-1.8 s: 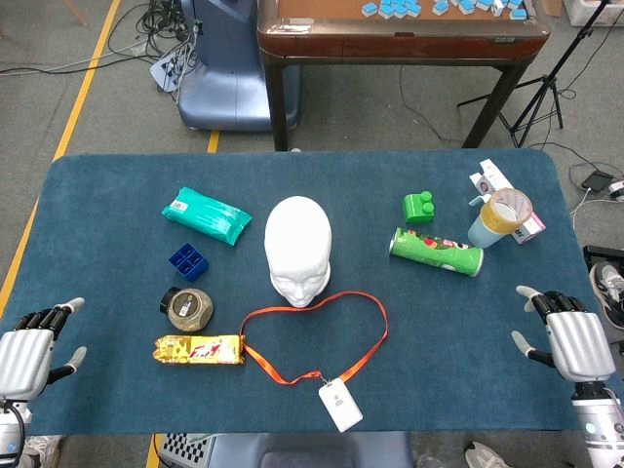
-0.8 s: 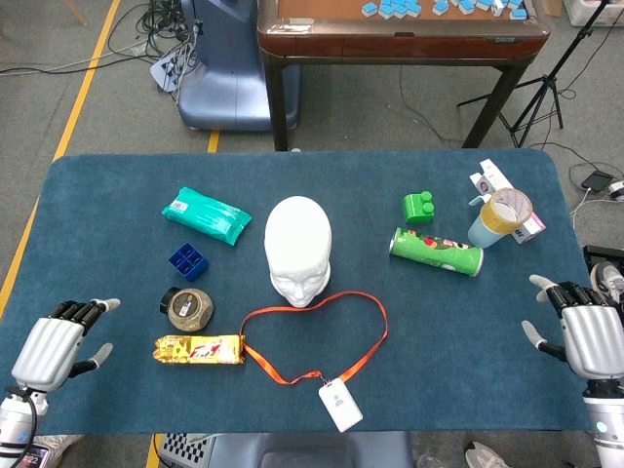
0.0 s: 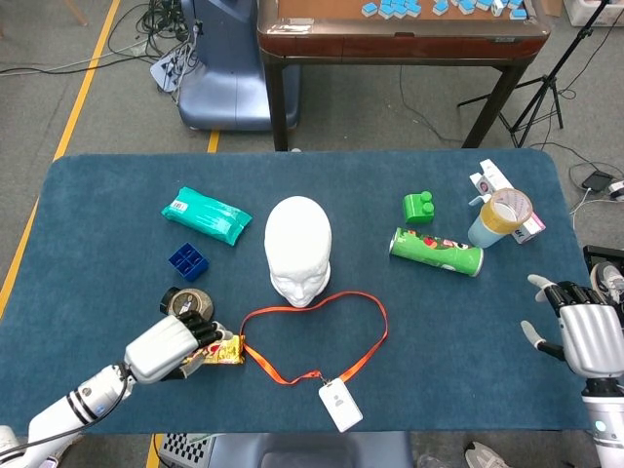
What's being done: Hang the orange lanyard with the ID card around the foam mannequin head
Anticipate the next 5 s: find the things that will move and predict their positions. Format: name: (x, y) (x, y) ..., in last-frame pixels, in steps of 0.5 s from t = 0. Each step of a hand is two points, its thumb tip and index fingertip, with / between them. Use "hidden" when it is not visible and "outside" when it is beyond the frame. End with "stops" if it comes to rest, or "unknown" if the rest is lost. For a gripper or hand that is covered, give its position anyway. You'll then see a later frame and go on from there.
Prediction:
yellow snack packet: (199, 349) (199, 349) (199, 349) (192, 349) (167, 350) (148, 352) stops
round jar with black lid: (187, 308) (187, 308) (187, 308) (187, 308) (187, 308) (187, 308) (187, 308) (187, 308) (162, 302) (130, 302) (133, 303)
left robot hand: (204, 357)/(230, 335) (240, 358)/(267, 340) (242, 361)/(269, 346) (230, 363)/(255, 352) (200, 364)/(221, 354) (195, 362)/(215, 348) (220, 337)/(242, 320) (215, 331)/(237, 313) (187, 330)/(208, 312) (159, 326)/(175, 308) (192, 331)/(210, 303)
right robot hand: (523, 323)/(529, 278) (526, 326)/(531, 280) (529, 329)/(536, 283) (530, 332)/(537, 286) (528, 332)/(534, 287) (528, 333)/(534, 289) stops

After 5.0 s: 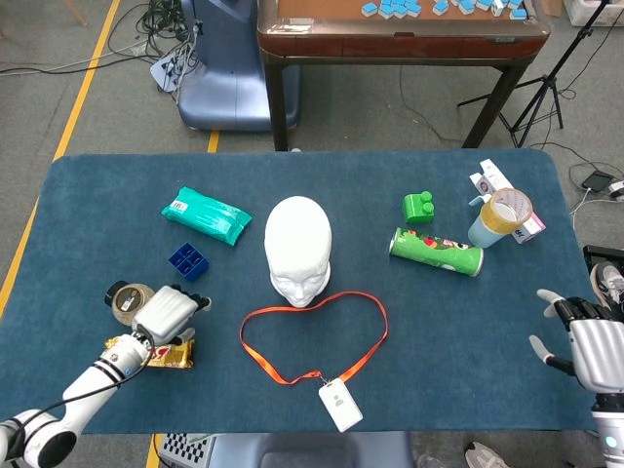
left robot hand: (192, 331)/(210, 303) (225, 328)/(226, 303) (252, 325)/(241, 303) (257, 325)/(246, 305) (251, 329)/(245, 308) (240, 331)/(244, 314) (239, 332)/(243, 317) (239, 333)/(244, 322) (236, 337)/(240, 326) stops
right robot hand: (531, 337)/(538, 292) (534, 339)/(541, 293) (537, 341)/(545, 295) (539, 342)/(547, 298) (540, 343)/(548, 299) (541, 343)/(548, 299) (539, 343)/(547, 299) (533, 343)/(539, 298) (498, 335)/(499, 294) (432, 315)/(432, 292) (392, 308)/(393, 292)

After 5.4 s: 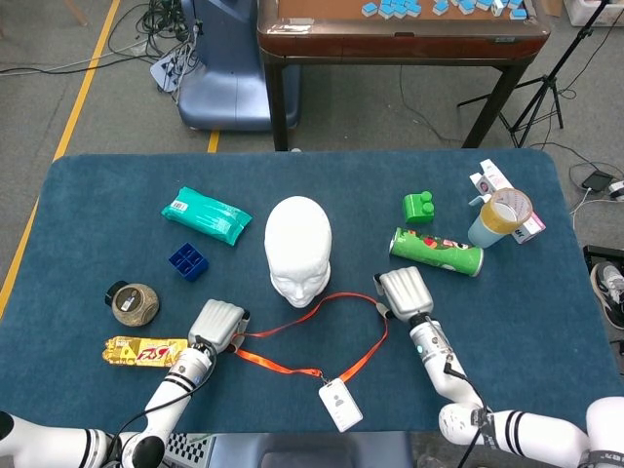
orange lanyard with ID card: (313, 360) (313, 360) (313, 360) (313, 360) (313, 364) (316, 361) (311, 329) (306, 298) (303, 281) (299, 271) (301, 267)
left robot hand: (240, 338)/(244, 329) (240, 338)/(244, 329) (240, 339)/(244, 330) (240, 339)/(244, 331) (242, 341)/(244, 332) (243, 330)/(244, 322) (244, 302)/(244, 294) (240, 270)/(238, 262) (231, 240)/(228, 233) (228, 225)/(224, 218) (232, 216)/(229, 210)
right robot hand: (378, 305)/(379, 292) (366, 300)/(367, 288) (359, 298)/(360, 289) (355, 298)/(356, 291) (352, 305)/(353, 298) (369, 303)/(370, 296) (381, 286)/(384, 279) (383, 260)/(386, 254) (386, 232)/(390, 226) (381, 221)/(385, 215) (382, 213)/(386, 208)

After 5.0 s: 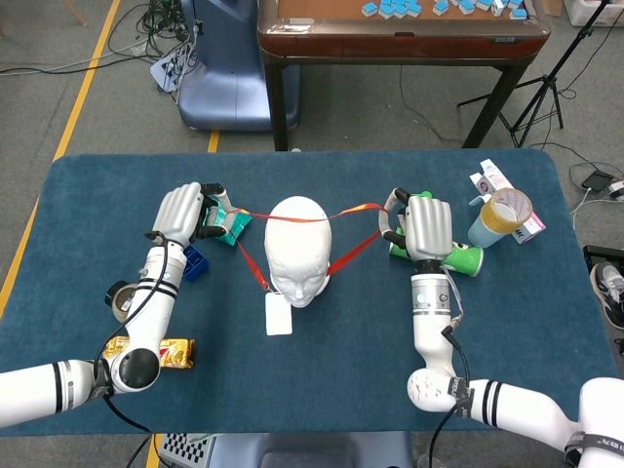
orange lanyard with ID card: (301, 267) (299, 261) (295, 257) (288, 269) (278, 280) stops
left robot hand: (232, 216)/(229, 210) (232, 207)/(230, 201) (231, 200)/(228, 195) (236, 199)/(219, 167) (233, 199)/(206, 152) (205, 230)/(181, 175) (171, 280)/(165, 227) (172, 314)/(182, 277) (200, 325)/(220, 292) (230, 326)/(255, 293) (242, 324)/(264, 292)
right robot hand: (382, 213)/(386, 208) (368, 208)/(371, 203) (361, 201)/(364, 197) (353, 210)/(368, 171) (351, 224)/(371, 160) (381, 257)/(390, 197) (432, 295)/(438, 241) (467, 315)/(476, 261) (481, 320)/(494, 267) (487, 320)/(501, 268) (491, 321)/(507, 270)

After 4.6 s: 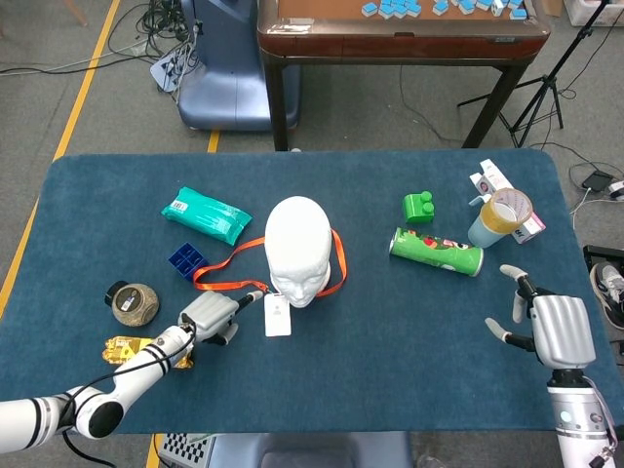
orange lanyard with ID card: (274, 282) (274, 282) (274, 283) (274, 285) (274, 285) (275, 290) (277, 302) (278, 308) stops
left robot hand: (236, 326)/(261, 293) (243, 323)/(265, 292) (250, 331)/(272, 301) (249, 339)/(274, 310) (247, 318)/(265, 286) (253, 328)/(275, 297) (255, 349)/(280, 318) (249, 359)/(274, 328) (214, 350)/(236, 313) (151, 333)/(166, 291) (99, 333)/(99, 286)
right robot hand: (487, 320)/(502, 268) (492, 322)/(509, 270) (496, 323)/(514, 272) (498, 324)/(516, 273) (502, 326)/(521, 274) (505, 326)/(524, 276) (503, 327)/(522, 277) (504, 328)/(525, 278) (508, 329)/(529, 279) (510, 335)/(526, 284) (502, 344)/(510, 292)

